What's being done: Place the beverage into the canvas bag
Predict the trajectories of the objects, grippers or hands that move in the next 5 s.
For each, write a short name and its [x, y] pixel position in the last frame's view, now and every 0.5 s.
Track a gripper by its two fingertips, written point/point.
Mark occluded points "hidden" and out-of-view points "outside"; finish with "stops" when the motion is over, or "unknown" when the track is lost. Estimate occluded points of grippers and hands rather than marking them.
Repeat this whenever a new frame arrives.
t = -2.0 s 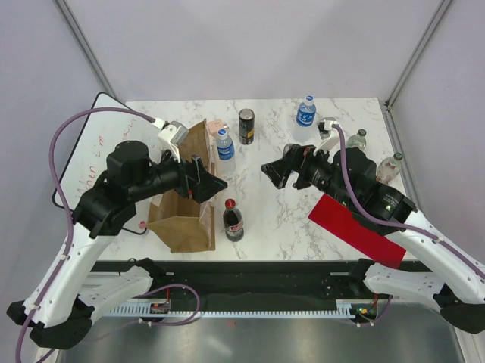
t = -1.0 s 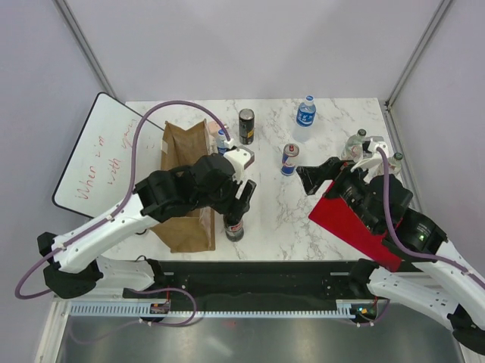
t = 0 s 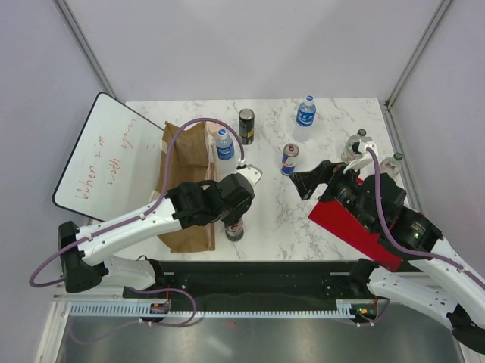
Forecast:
cola bottle: [233, 222] [238, 220] [241, 220] [244, 218] [248, 214] stops
robot's left gripper: [229, 206]/[238, 213] [237, 202]/[247, 208] [245, 199]/[254, 205] [245, 199]/[254, 205] [245, 201]/[253, 207] [246, 198]/[256, 206] [237, 202]/[257, 217] [241, 203]/[260, 216] [234, 202]/[256, 216] [237, 205]/[257, 218] [246, 204]/[259, 212]
robot's right gripper: [290, 174]/[314, 170] [288, 174]/[313, 171] [289, 176]/[314, 172] [292, 175]/[317, 172] [292, 176]/[317, 173] [295, 176]/[319, 173] [295, 176]/[320, 173] stops

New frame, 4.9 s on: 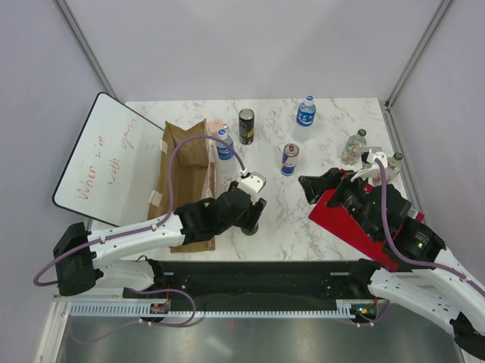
cola bottle: [249, 216] [249, 214] hidden [200, 135] [178, 145] [180, 156] [190, 157] [193, 162] [194, 167] stops
robot's left gripper: [244, 203]/[260, 214] [246, 203]/[259, 212] [250, 165]/[265, 176] [195, 107]/[214, 114] [169, 124]/[187, 129] [175, 137]/[190, 139] [179, 141]/[194, 142] [183, 147]/[198, 149] [184, 153]/[198, 155] [184, 154]/[198, 156] [182, 145]/[200, 147]
robot's right gripper: [299, 177]/[323, 175] [300, 177]/[324, 175] [300, 177]/[324, 175] [297, 178]/[321, 175] [290, 178]/[314, 175] [290, 177]/[314, 172] [284, 175]/[308, 171] [280, 175]/[305, 170] [280, 174]/[305, 169] [284, 173]/[308, 169] [287, 173]/[311, 169]

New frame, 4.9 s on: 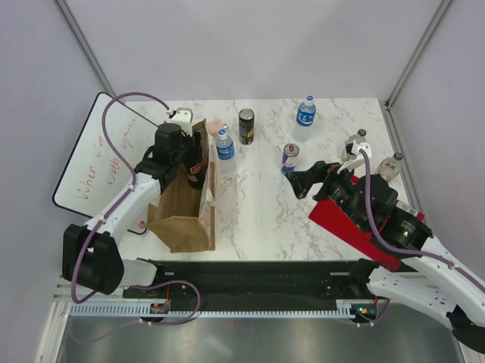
clear glass bottle: [388, 170] [388, 170] [388, 170] [388, 170] [388, 170] [387, 170] [386, 170] [381, 168] [372, 166] [341, 146] [260, 135]
robot's left gripper: [182, 145]/[200, 147] [172, 131]/[198, 134] [178, 136]/[203, 145] [169, 161]/[194, 171] [155, 171]/[182, 176] [149, 177]/[177, 178] [149, 175]/[176, 177] [147, 174]/[175, 176] [143, 171]/[171, 173] [146, 173]/[173, 173] [146, 180]/[168, 177]
robot's right gripper: [287, 173]/[311, 169] [284, 172]/[309, 169] [298, 151]/[329, 154] [370, 151]/[398, 164] [378, 156]/[404, 168] [378, 161]/[402, 173] [376, 163]/[399, 173] [376, 163]/[394, 169] [367, 160]/[387, 165] [358, 139]/[381, 143] [250, 126]/[271, 120]

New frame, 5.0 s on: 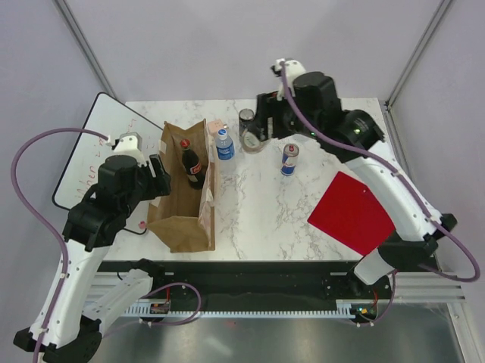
clear glass bottle: [258, 135] [203, 151] [190, 150] [181, 153] hidden hidden hidden hidden hidden hidden hidden
robot's left gripper: [146, 180]/[168, 177] [143, 185]/[163, 182] [148, 191]/[164, 188] [155, 190]/[160, 189] [158, 188]/[158, 188] [159, 189]/[159, 189] stops
robot's right gripper: [250, 126]/[271, 120] [192, 146]/[210, 135] [180, 144]/[197, 132] [168, 150]/[185, 135] [181, 153]/[198, 138] [191, 153]/[207, 139] [194, 153]/[210, 140] [197, 158]/[213, 146] [198, 164]/[214, 153] stops

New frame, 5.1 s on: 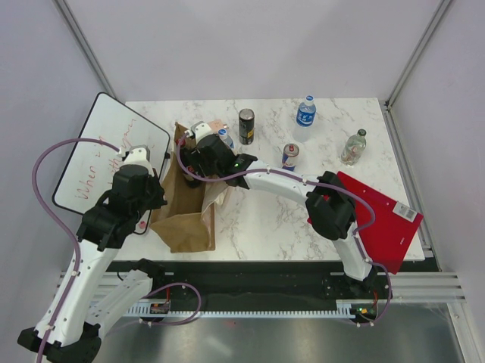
clear glass bottle: hidden [205, 187] [189, 196] stops
robot's left gripper: [162, 190]/[162, 190] [161, 190]/[161, 190] [161, 190]/[161, 190] [161, 190]/[161, 190] [161, 190]/[161, 190] [162, 188]/[162, 188] [160, 187]/[164, 187] [144, 186]/[172, 182] [144, 183]/[173, 180] [142, 180]/[171, 179] [139, 182]/[168, 181]
robot's right gripper: [198, 166]/[214, 155] [195, 164]/[213, 152] [192, 155]/[210, 143] [199, 134]/[221, 125] [211, 151]/[224, 147] [203, 151]/[203, 151] [198, 150]/[208, 146] [224, 128]/[252, 121] [323, 115]/[352, 119] [347, 136]/[374, 143] [344, 141]/[368, 146]

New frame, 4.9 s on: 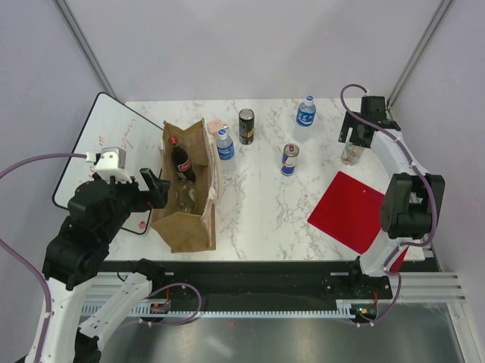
clear glass bottle: [354, 148] [354, 148] [353, 147] [346, 153] [312, 146] [255, 133] [196, 149] [180, 172] [181, 177] [184, 180] [186, 183]
robot's left gripper: [139, 182]/[168, 181] [139, 181]/[168, 180] [140, 181]/[169, 179] [140, 182]/[169, 180] [143, 185]/[170, 182] [149, 192]/[161, 190] [155, 192]/[155, 192] stops
robot's right gripper: [345, 141]/[370, 146] [342, 142]/[365, 145] [344, 142]/[364, 143] [337, 148]/[355, 149] [316, 143]/[335, 141] [234, 122]/[254, 113] [183, 145]/[201, 134] [172, 172]/[187, 158] [171, 178]/[184, 164] [169, 173]/[182, 160] [169, 174]/[183, 160]

